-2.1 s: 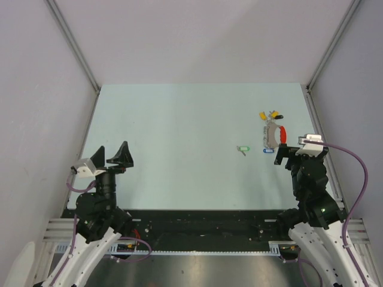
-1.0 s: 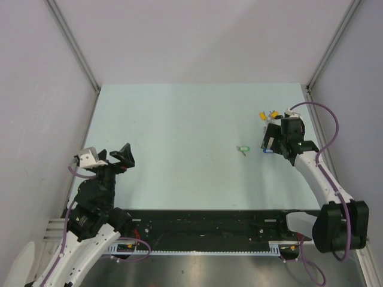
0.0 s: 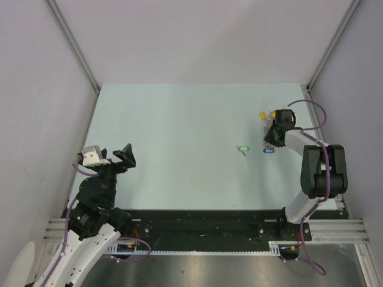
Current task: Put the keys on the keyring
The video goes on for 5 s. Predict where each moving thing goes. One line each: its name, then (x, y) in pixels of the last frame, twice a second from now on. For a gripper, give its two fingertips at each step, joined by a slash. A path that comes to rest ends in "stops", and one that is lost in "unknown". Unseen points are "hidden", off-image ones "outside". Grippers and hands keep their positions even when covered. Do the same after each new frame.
metal keyring holder with red handle and tags: (273, 132) (274, 132) (275, 132) (271, 131) (237, 140) (168, 162) (166, 179) (171, 180) stops
robot's left gripper: (107, 148)/(129, 143) (107, 148)/(130, 143) (107, 148)/(129, 144) (107, 148)/(129, 144) (112, 147)/(134, 145) (114, 147)/(137, 146) (132, 146)/(153, 150) (152, 150)/(170, 159) (156, 151)/(173, 159) (151, 148)/(170, 156) (150, 148)/(169, 156)
robot's right gripper: (267, 140)/(271, 142) (270, 141)/(273, 143) (275, 148)/(276, 149) (280, 138)/(280, 138) (237, 115)/(237, 115) (177, 150)/(177, 150) (190, 170)/(190, 170) (199, 177)/(202, 172) (197, 181)/(201, 176) (191, 178)/(194, 176) (192, 180)/(194, 179)

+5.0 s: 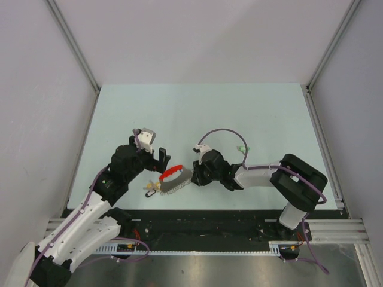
metal keyring holder with red handle and tags: (172, 180) (174, 179) (176, 178) (179, 177) (179, 177) (180, 177) (184, 173) (189, 169) (193, 161) (199, 157) (197, 169)
robot's left gripper: (150, 148)/(169, 156) (150, 148)/(169, 156) (150, 148)/(169, 156) (150, 148)/(169, 156) (151, 148)/(170, 156) (151, 148)/(170, 157) (152, 149)/(171, 157) (161, 142)/(178, 153) (179, 124)/(191, 140) (189, 138)/(193, 154) (191, 149)/(192, 154)
robot's right gripper: (192, 180)/(194, 179) (195, 177)/(195, 177) (200, 170)/(200, 170) (201, 171)/(202, 170) (204, 171)/(206, 170) (200, 173)/(203, 172) (203, 172)/(203, 172) (200, 150)/(200, 150) (201, 142)/(201, 142) (200, 149)/(200, 149) (199, 155)/(199, 155)

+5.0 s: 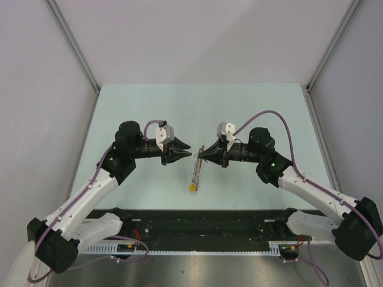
metal keyring holder with red handle and tags: (197, 169) (199, 170) (196, 166) (195, 167) (196, 170) (193, 165) (188, 163) (184, 162) (176, 152) stops
robot's left gripper: (191, 148)/(192, 153) (194, 156)/(195, 160) (195, 159)/(196, 163) (195, 161)/(196, 163) (194, 161)/(194, 161) (192, 157)/(192, 157) (183, 149)/(183, 149) (178, 146)/(178, 146) (172, 144)/(172, 144) stops
robot's right gripper: (199, 155)/(199, 155) (198, 155)/(198, 155) (198, 157)/(198, 157) (196, 158)/(196, 158) (197, 159)/(198, 156) (211, 147)/(225, 132) (225, 138)/(244, 131) (236, 143)/(250, 142) (236, 144)/(244, 142) (235, 146)/(239, 143) (237, 147)/(240, 145)

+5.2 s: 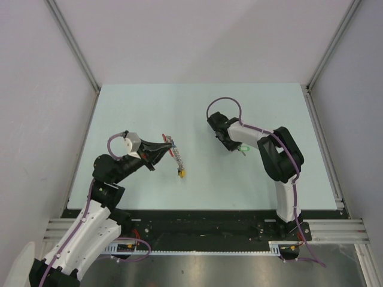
metal keyring holder with red handle and tags: (175, 154) (175, 155) (175, 155) (178, 152) (185, 146) (190, 149) (192, 156) (194, 160) stops
key with green tag: (243, 149) (243, 149) (243, 149) hidden (220, 130) (213, 136) (205, 144) (200, 149) (197, 152) stops
robot's left gripper: (171, 144)/(171, 144) (171, 144)/(171, 144) (171, 144)/(171, 144) (174, 140)/(174, 140) (182, 133)/(182, 133) (188, 136)/(188, 136) (191, 146)/(191, 146) (192, 150)/(192, 150) stops
robot's right gripper: (238, 147)/(240, 146) (239, 146)/(239, 146) (236, 138)/(236, 138) (225, 121)/(225, 121) (218, 123)/(218, 123) (211, 130)/(211, 130) (204, 140)/(204, 140) (200, 142)/(200, 142) (197, 146)/(197, 146) (197, 147)/(197, 147) (196, 149)/(196, 149)

